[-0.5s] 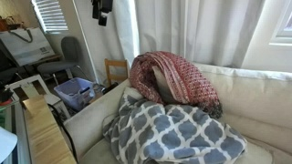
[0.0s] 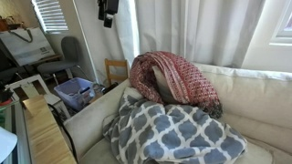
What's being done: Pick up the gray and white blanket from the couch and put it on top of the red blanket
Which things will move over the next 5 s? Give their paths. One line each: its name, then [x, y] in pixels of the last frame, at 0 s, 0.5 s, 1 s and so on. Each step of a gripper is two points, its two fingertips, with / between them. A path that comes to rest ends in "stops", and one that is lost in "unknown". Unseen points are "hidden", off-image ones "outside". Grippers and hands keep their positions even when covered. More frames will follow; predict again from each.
gripper: [111, 29]/[105, 23] [135, 68]/[134, 57] [148, 80]/[148, 69] [157, 82]/[157, 72] [165, 109]/[164, 97] [173, 114]/[172, 102] [183, 111]/[180, 100] [184, 114]/[182, 103] [184, 117]/[182, 112] [185, 114]/[185, 114] [196, 106]/[196, 105]

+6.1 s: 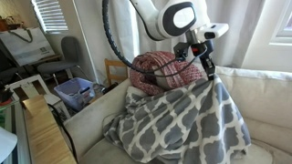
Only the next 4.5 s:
gray and white patterned blanket: [183, 126] [187, 103] [191, 82] [188, 72] [183, 58] [177, 53] [174, 72] [173, 90] stops
gripper: [211, 80]/[211, 79] [218, 37]/[217, 37] [213, 1]/[212, 2] outside outside outside outside outside outside outside

